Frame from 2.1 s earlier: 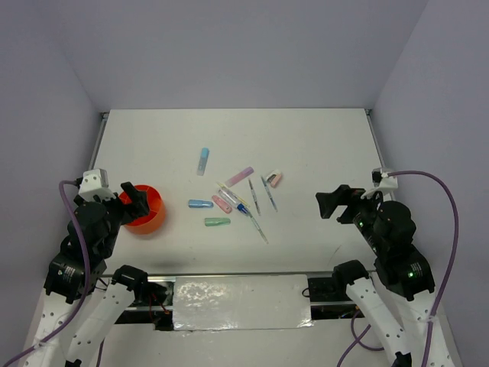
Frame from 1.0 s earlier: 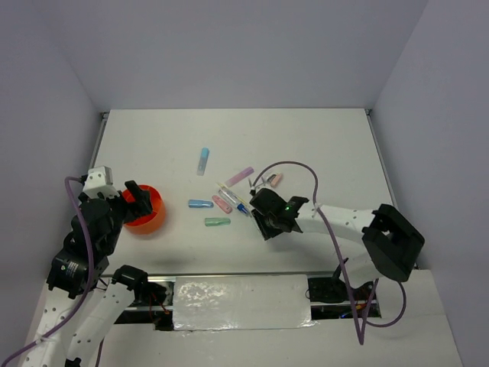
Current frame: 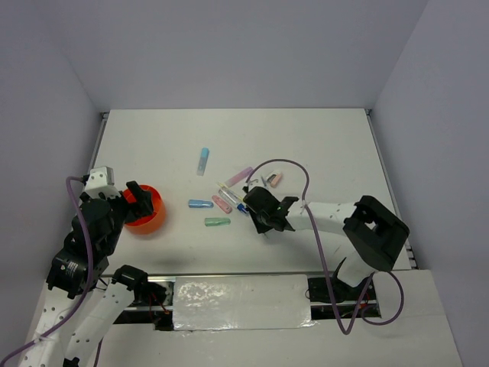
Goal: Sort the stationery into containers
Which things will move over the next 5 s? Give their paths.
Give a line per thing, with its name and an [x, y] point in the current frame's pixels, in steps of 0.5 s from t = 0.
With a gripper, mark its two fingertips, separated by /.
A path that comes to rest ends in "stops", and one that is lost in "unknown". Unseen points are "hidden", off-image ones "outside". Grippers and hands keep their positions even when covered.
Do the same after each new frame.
green pen: [258, 227] [261, 225] [257, 211] [235, 196] [222, 203] [219, 206] hidden hidden hidden hidden hidden
robot's left gripper: [120, 197]/[149, 191] [124, 196]/[152, 192] [168, 183]/[189, 184] [210, 181]/[218, 184] [218, 184]/[223, 185] [211, 177]/[213, 177] [116, 165]/[118, 163] [108, 180]/[110, 178] [102, 201]/[120, 180] [129, 161]/[158, 149] [152, 162]/[178, 175]
robot's right gripper: [258, 227]/[261, 225] [263, 231]/[265, 230] [259, 213]/[261, 213] [237, 203]/[238, 202] [224, 211]/[225, 209] [222, 213]/[238, 196] [253, 209]/[273, 195] [253, 215]/[272, 199] [251, 216]/[271, 200] [256, 210]/[279, 204] [268, 196]/[281, 194]

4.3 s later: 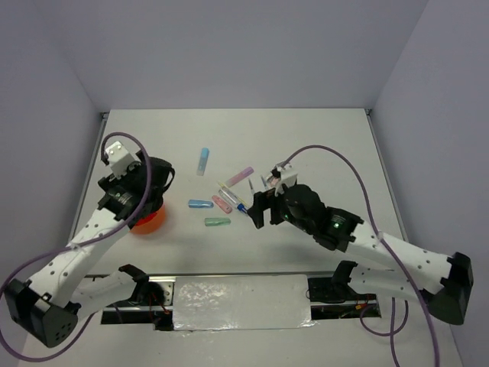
blue pen: [269, 193] [269, 193] [268, 193] [268, 192] [260, 186] [236, 193] [216, 207] [207, 206] [189, 196] [157, 185] [126, 190]
robot's left gripper: [119, 186]/[143, 168] [151, 150]/[179, 156] [146, 183]/[170, 197] [137, 194]/[162, 206] [160, 187]/[181, 198] [186, 176]/[200, 188] [194, 178]/[208, 188] [206, 183]/[210, 187] [202, 182]/[203, 183] [143, 159]/[145, 159] [113, 166]/[115, 165]
robot's right gripper: [249, 210]/[272, 200] [268, 202]/[284, 200] [265, 196]/[274, 194] [267, 195]/[269, 195] [264, 181]/[266, 181] [234, 194]/[236, 193] [216, 210]/[217, 209] [204, 207]/[206, 205] [205, 213]/[224, 193] [256, 209]/[276, 193] [261, 218]/[283, 203]

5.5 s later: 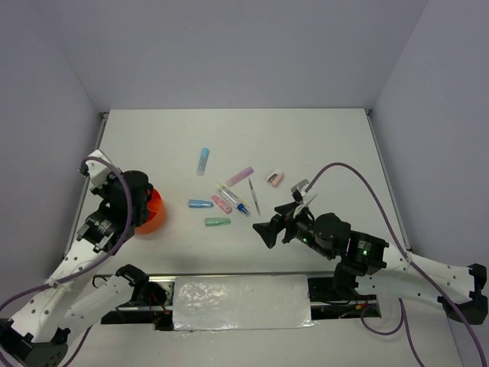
black pen: [254, 196] [254, 196] [254, 196] [254, 196] [254, 196] [255, 196] [241, 201] [209, 207] [188, 212] [154, 191] hidden
robot's left gripper: [110, 177]/[112, 175] [111, 179]/[113, 178] [108, 189]/[132, 170] [145, 155]/[173, 152] [170, 201]/[187, 220] [149, 221]/[169, 239] [168, 206]/[186, 218] [183, 190]/[200, 196] [191, 194]/[192, 195] [137, 173]/[140, 172] [110, 170]/[112, 168]
robot's right gripper: [253, 224]/[274, 208] [249, 229]/[269, 213] [247, 230]/[267, 214] [251, 204]/[270, 199] [248, 198]/[262, 195] [255, 198]/[257, 198] [257, 199]/[259, 198] [210, 212]/[211, 211] [193, 218]/[194, 217] [216, 212]/[235, 194] [244, 222]/[262, 204]

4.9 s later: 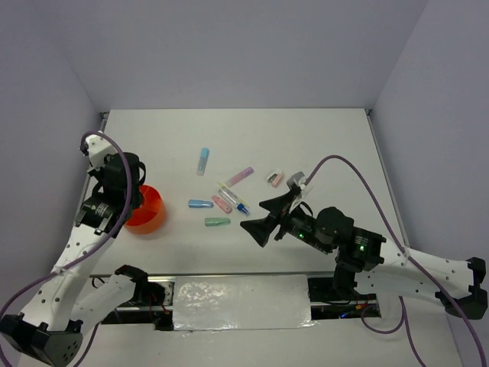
yellow pen: [233, 194] [233, 194] [233, 194] [233, 194] [233, 194] [234, 193] [236, 193] [245, 195] [257, 183] [261, 187] [257, 200]
robot's left gripper: [110, 168]/[112, 166] [111, 187]/[126, 176] [122, 166]/[150, 153] [137, 181]/[165, 180] [146, 188]/[173, 191] [145, 187]/[172, 190] [146, 187]/[173, 191] [148, 187]/[174, 191] [160, 186]/[184, 190] [224, 183]/[234, 196] [251, 181]/[265, 194]
robot's right gripper: [241, 221]/[259, 203] [254, 220]/[273, 202] [243, 212]/[267, 201] [243, 181]/[247, 180] [237, 194]/[246, 189] [233, 196]/[243, 190] [236, 195]/[242, 191] [245, 200]/[246, 199] [258, 193]/[260, 192] [266, 192]/[267, 191] [259, 208]/[261, 207]

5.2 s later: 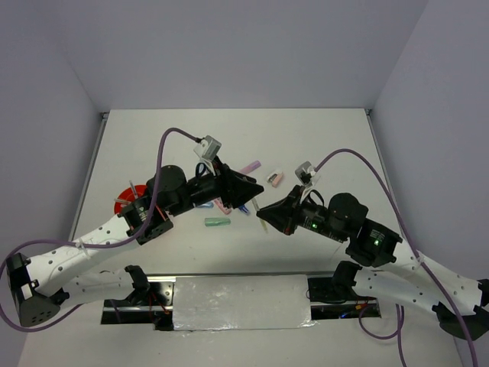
yellow pen: [255, 204] [245, 202] [197, 193] [153, 189] hidden hidden hidden hidden hidden hidden hidden
robot's left gripper: [255, 180]/[262, 186] [254, 181]/[255, 182] [189, 165]/[191, 165] [122, 171]/[125, 170] [110, 167]/[112, 166] [115, 174]/[117, 173] [109, 187]/[125, 174] [114, 181]/[139, 164] [157, 172]/[185, 169] [164, 184]/[190, 188] [165, 190]/[191, 195]
robot's right gripper: [257, 212]/[258, 210] [255, 220]/[271, 203] [275, 214]/[294, 201] [272, 220]/[293, 205] [264, 222]/[284, 206] [263, 222]/[283, 207] [260, 223]/[280, 208] [251, 225]/[273, 213] [270, 190]/[294, 195] [263, 179]/[283, 184] [271, 180]/[278, 182]

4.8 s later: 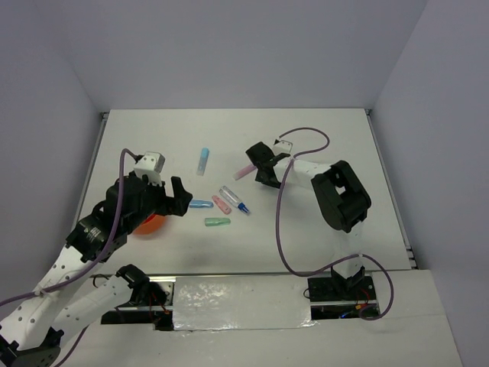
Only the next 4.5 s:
robot's left gripper: [164, 189]/[190, 194] [174, 187]/[198, 192] [203, 185]/[220, 185] [217, 189]/[228, 189] [212, 182]/[219, 182] [139, 158]/[146, 150] [122, 169]/[126, 160] [121, 179]/[125, 170] [120, 182]/[123, 173] [121, 170]/[126, 161]
robot's right gripper: [266, 179]/[280, 184] [272, 186]/[280, 187] [226, 210]/[233, 202] [220, 209]/[227, 201] [209, 211]/[231, 188] [237, 207]/[261, 191] [237, 228]/[257, 211] [236, 234]/[254, 215] stops

